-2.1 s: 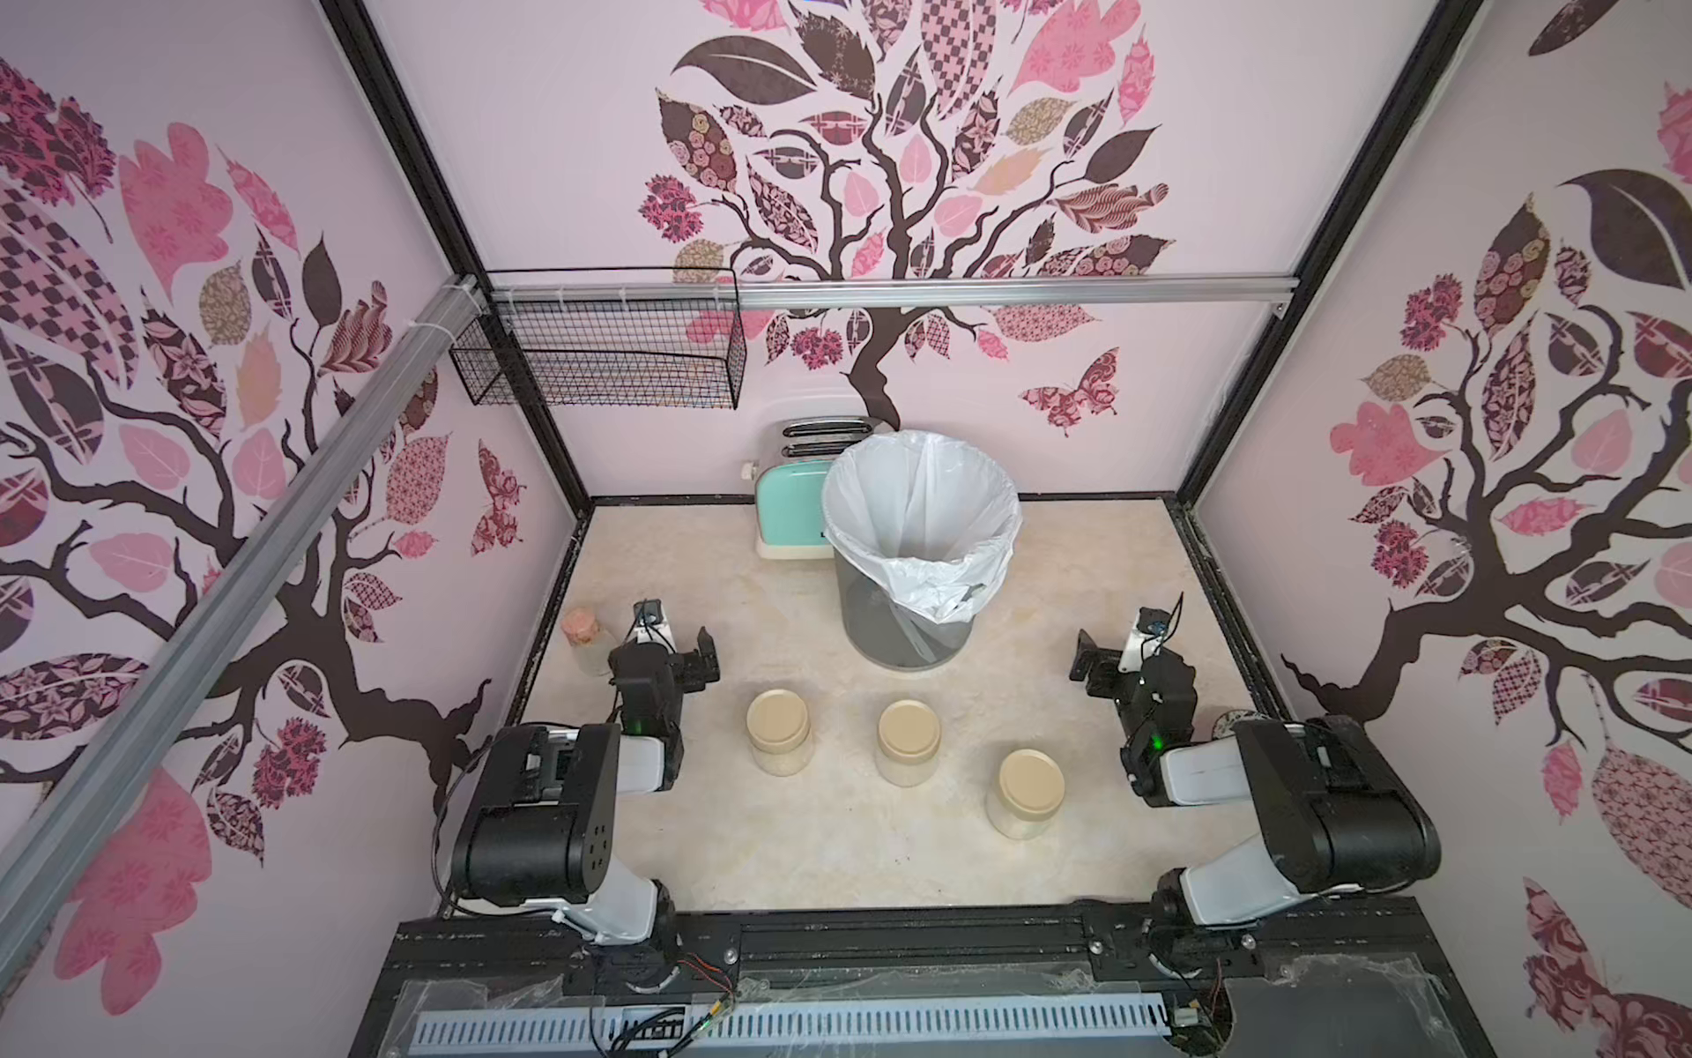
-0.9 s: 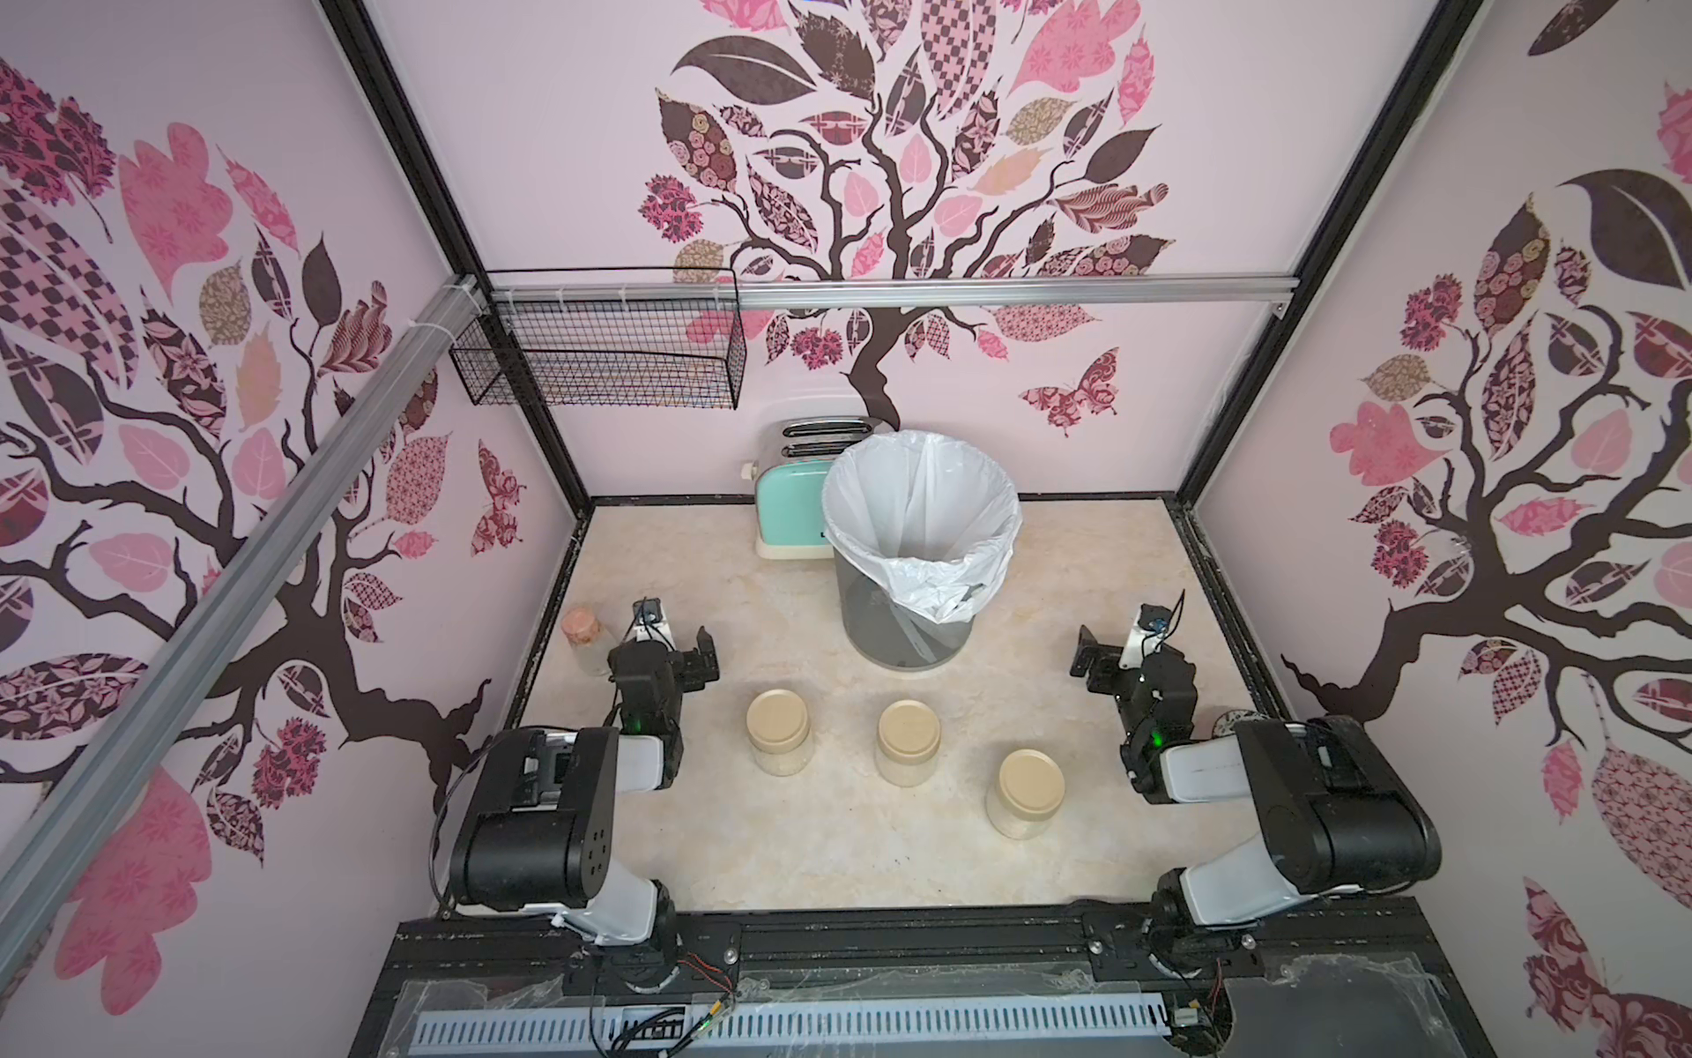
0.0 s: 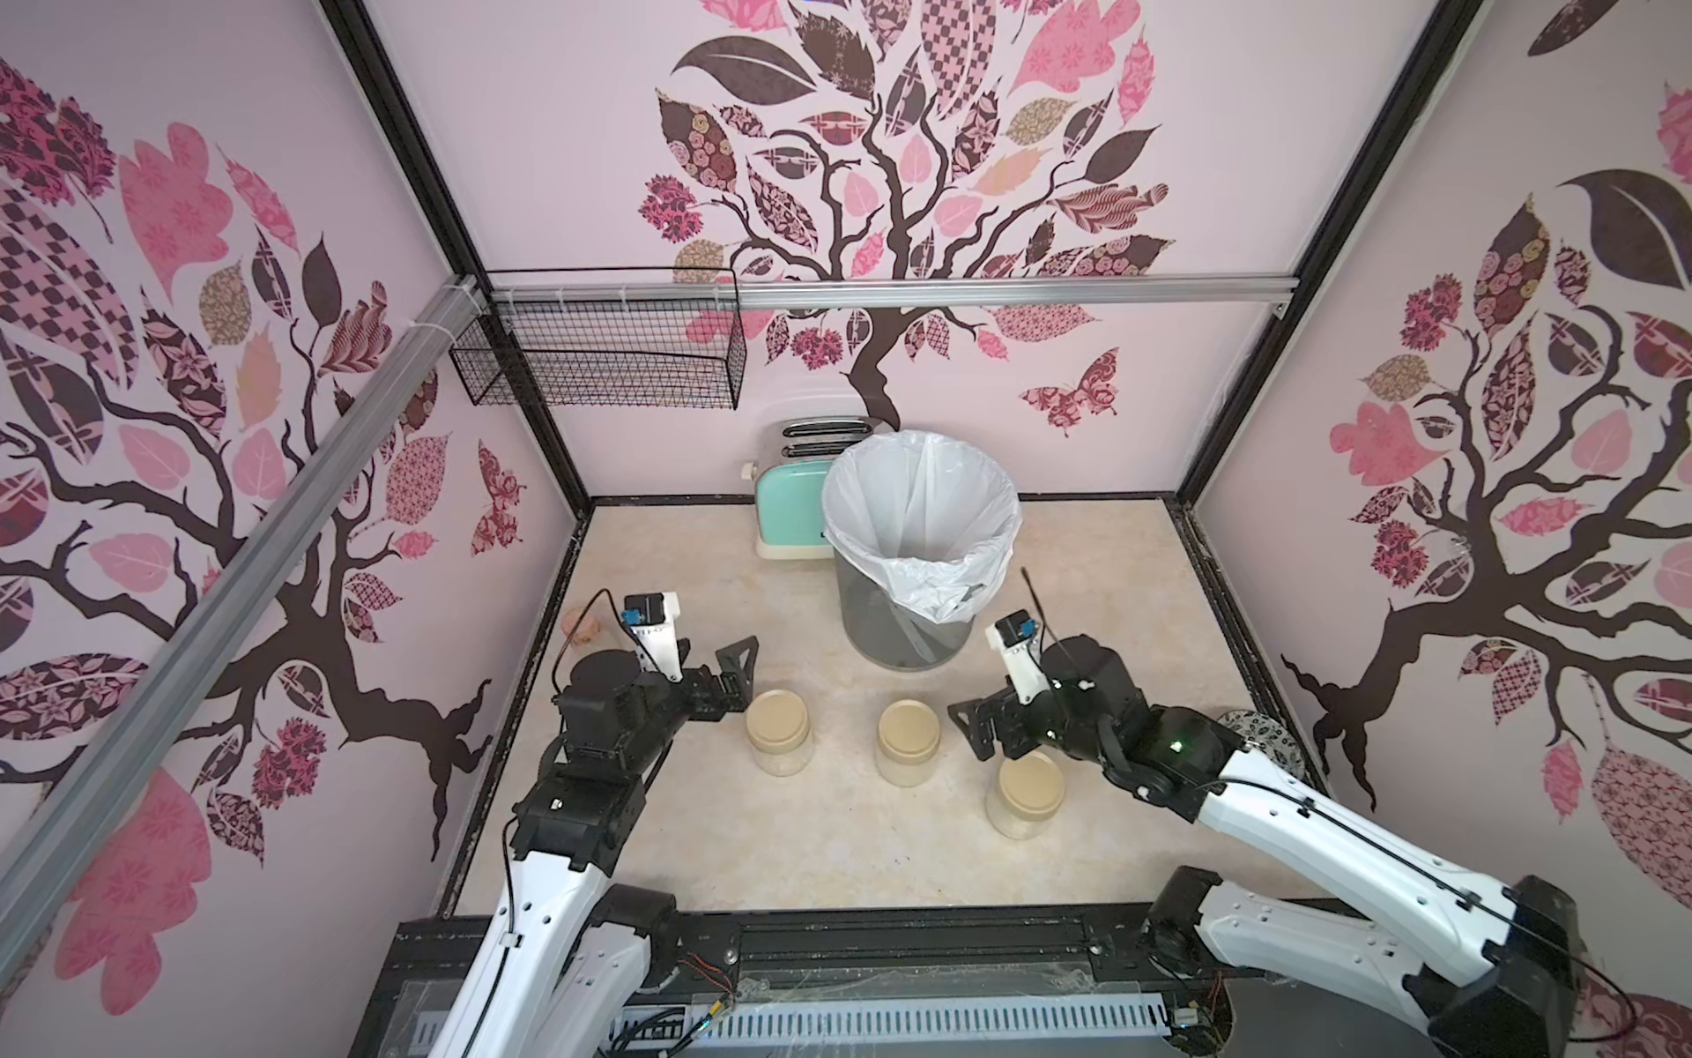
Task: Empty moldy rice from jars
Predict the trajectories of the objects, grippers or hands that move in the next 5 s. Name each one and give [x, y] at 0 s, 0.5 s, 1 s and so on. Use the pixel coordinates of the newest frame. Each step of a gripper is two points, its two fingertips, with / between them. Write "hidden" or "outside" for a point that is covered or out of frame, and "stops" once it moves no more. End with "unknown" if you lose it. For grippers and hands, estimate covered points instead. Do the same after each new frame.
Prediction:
glass rice jar with beige lid: [907, 741] [907, 741] [907, 741] [907, 741] [920, 720] [930, 701] [926, 685] [919, 685] [914, 688] stops
robot's left gripper: [695, 641]/[759, 641] [713, 676]/[772, 681] [732, 688]/[785, 694] [736, 690]/[788, 697] [747, 694]/[797, 707] [816, 716]/[860, 760] [868, 686]/[909, 744] [885, 678]/[921, 744] [900, 672]/[933, 741] stops
robot's right gripper: [951, 708]/[1008, 679] [893, 739]/[948, 700] [882, 752]/[934, 708] [884, 749]/[930, 712] [891, 747]/[939, 710] [916, 694]/[965, 665] [921, 679]/[968, 650] [914, 687]/[957, 659] [908, 687]/[946, 662] stops

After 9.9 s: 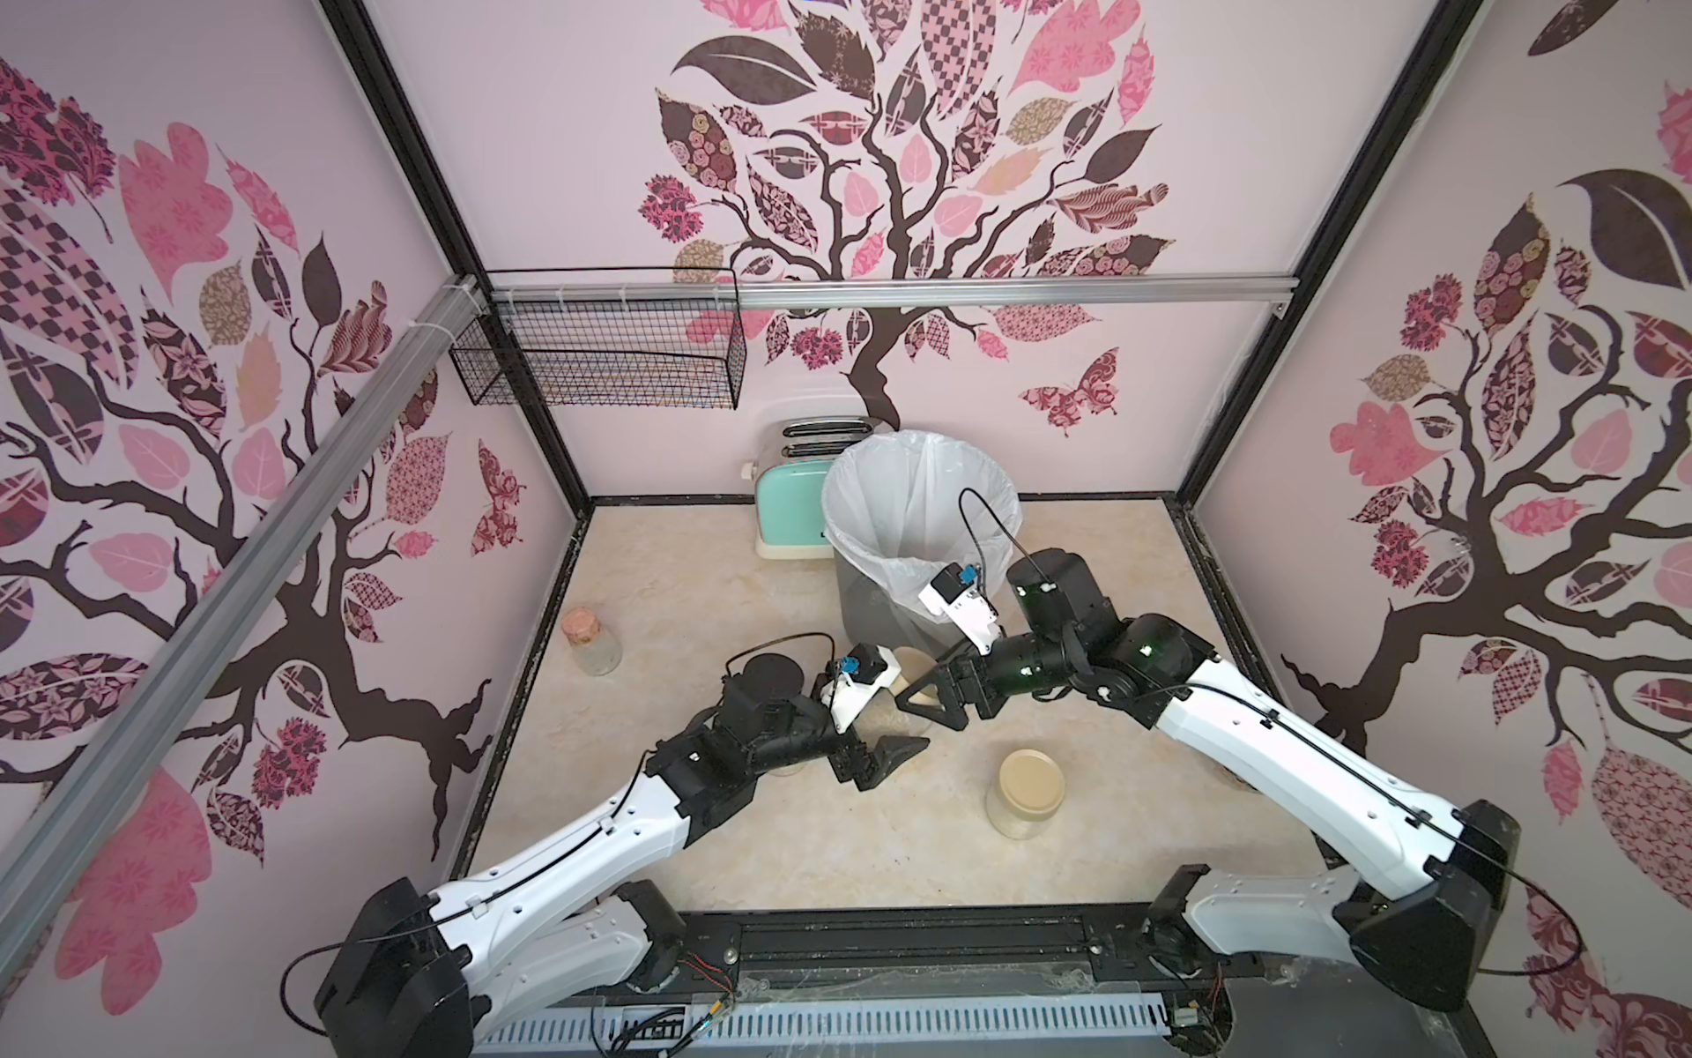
robot's right gripper: [898, 703]/[929, 672] [905, 720]/[927, 682] [915, 736]/[922, 680] [915, 747]/[916, 676] [909, 727]/[924, 666] [903, 698]/[930, 650] [896, 688]/[931, 646] [890, 691]/[926, 649] [887, 694]/[924, 653] [893, 701]/[921, 658] [909, 738]/[911, 673]

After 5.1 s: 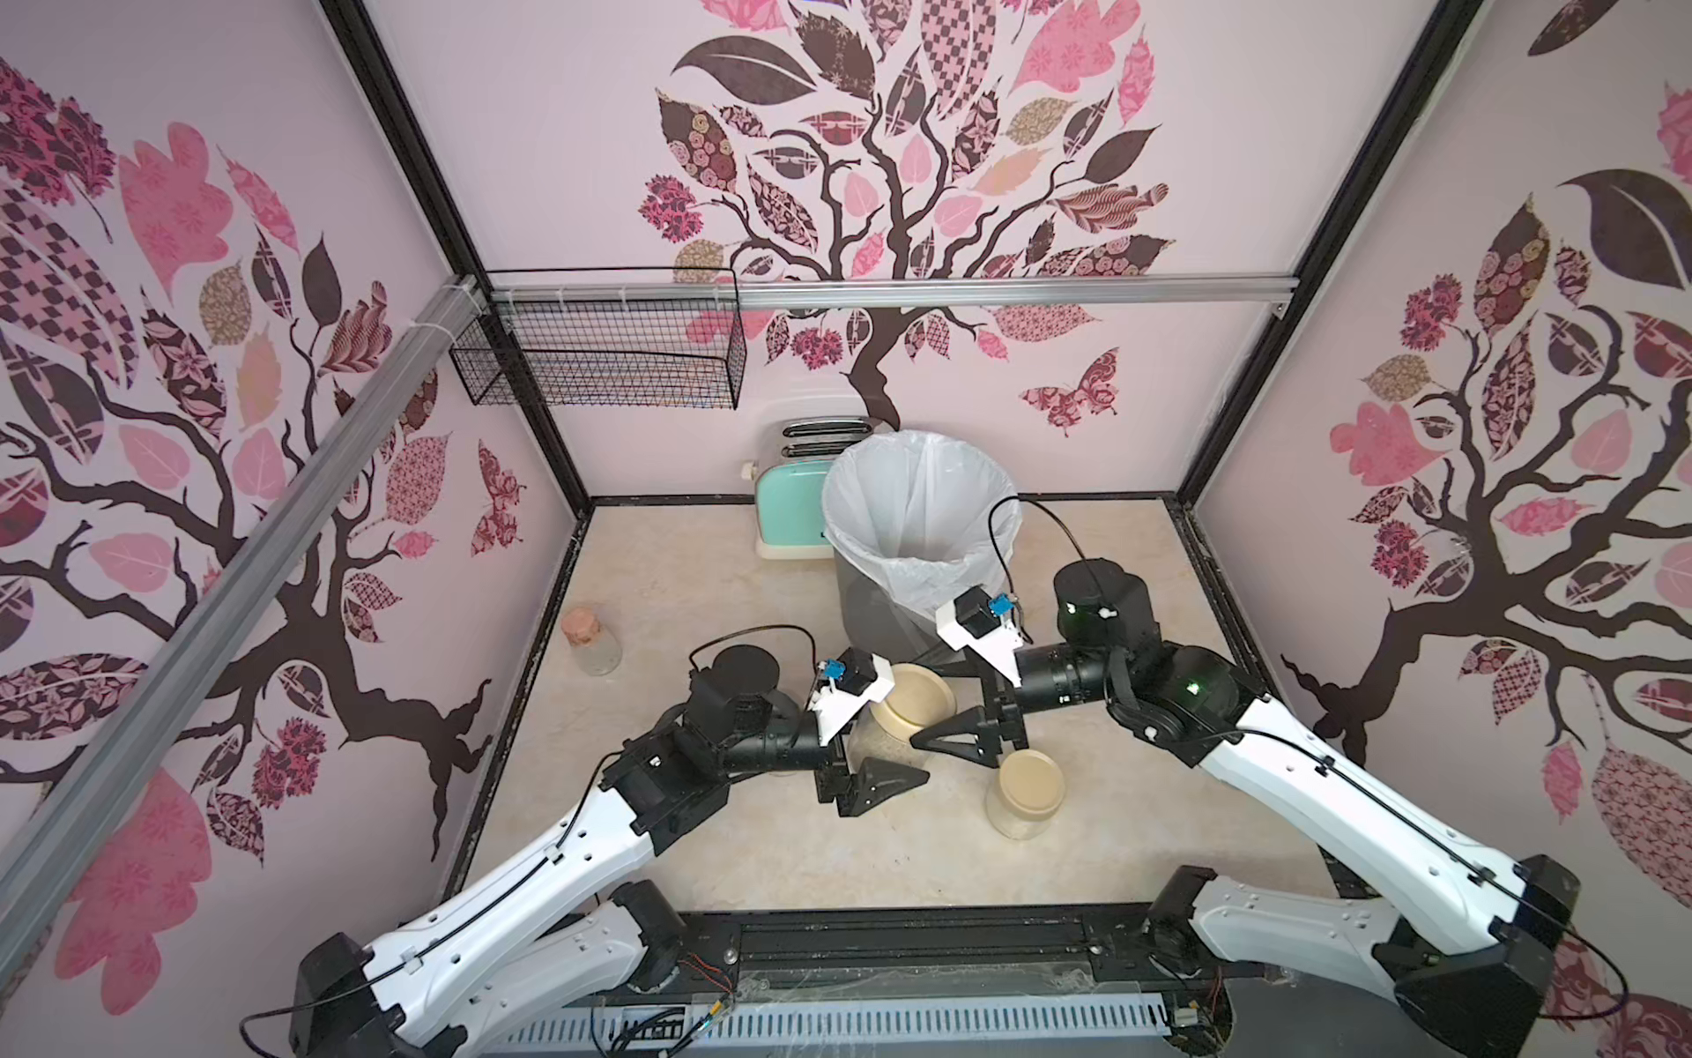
robot's left gripper: [908, 708]/[927, 774] [905, 702]/[926, 768] [891, 682]/[922, 742] [896, 672]/[929, 729] [903, 673]/[935, 729] [906, 676]/[938, 733] [909, 692]/[935, 754] [912, 706]/[932, 772] [907, 692]/[931, 756] [903, 681]/[931, 744] [896, 675]/[927, 734]
robot's right gripper: [912, 741]/[909, 674] [917, 750]/[912, 669] [924, 711]/[946, 648] [903, 688]/[939, 643] [895, 691]/[932, 647] [896, 688]/[929, 646] [905, 716]/[915, 659] [914, 749]/[903, 670] [918, 731]/[924, 659] [921, 713]/[943, 651] [926, 704]/[958, 644]

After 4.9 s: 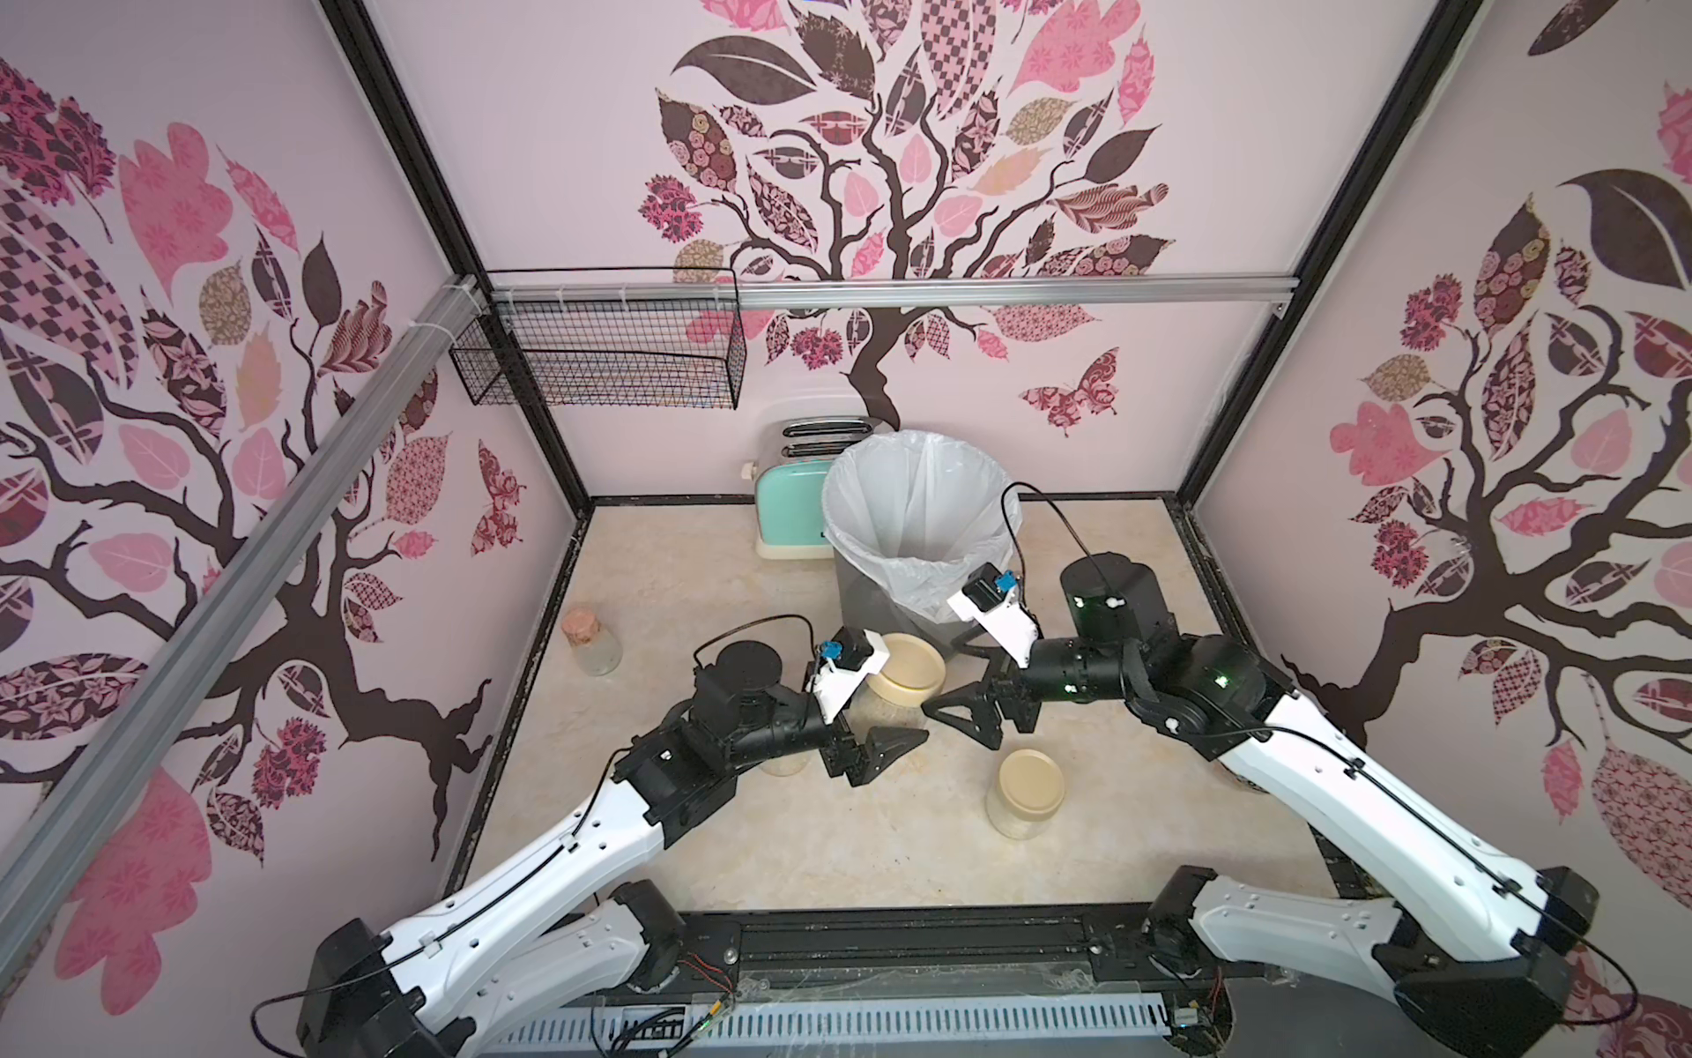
robot's right gripper: [925, 705]/[954, 645] [924, 699]/[955, 644] [883, 697]/[916, 643] [884, 692]/[916, 644] [894, 708]/[910, 652] [912, 729]/[903, 656] [920, 723]/[920, 645] [920, 684]/[945, 628] [892, 693]/[926, 641] [886, 697]/[922, 646] [885, 699]/[912, 648]

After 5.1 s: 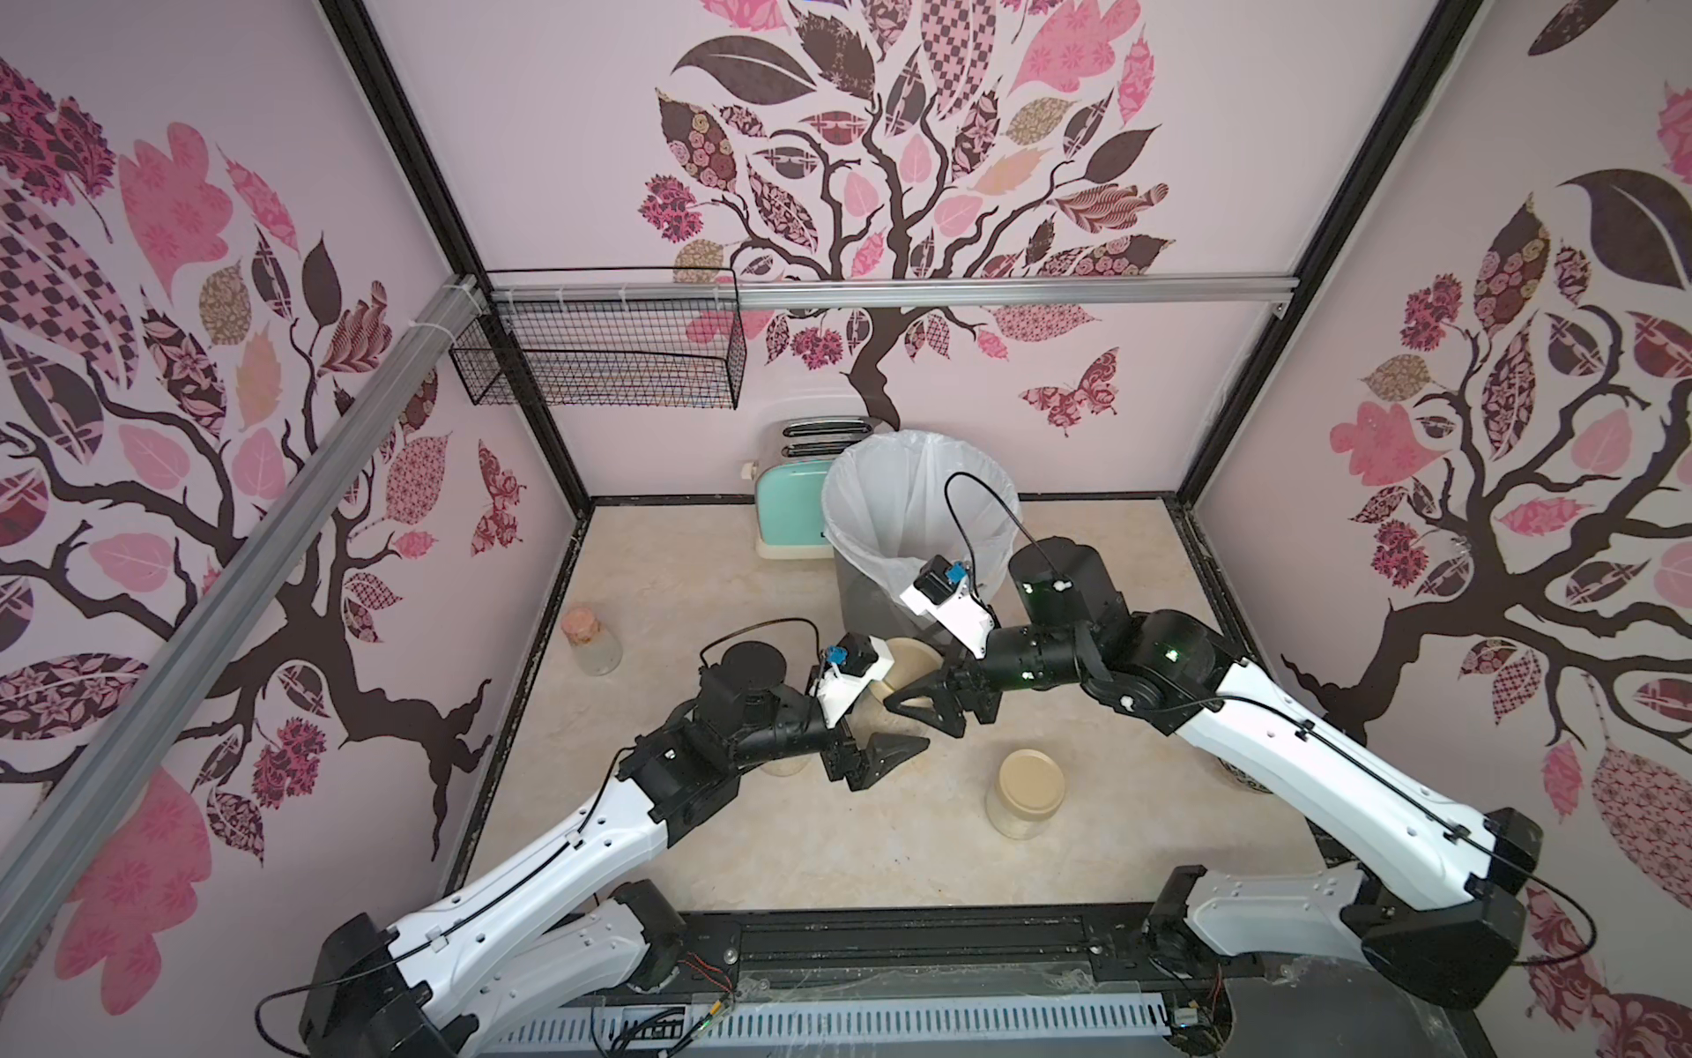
robot's right gripper: [887, 704]/[911, 649] [912, 715]/[910, 652] [918, 714]/[909, 650] [923, 710]/[910, 647] [919, 698]/[905, 637] [923, 698]/[911, 635] [928, 697]/[909, 624] [925, 675]/[925, 610] [905, 671]/[926, 626] [895, 684]/[923, 644] [896, 686]/[918, 647]

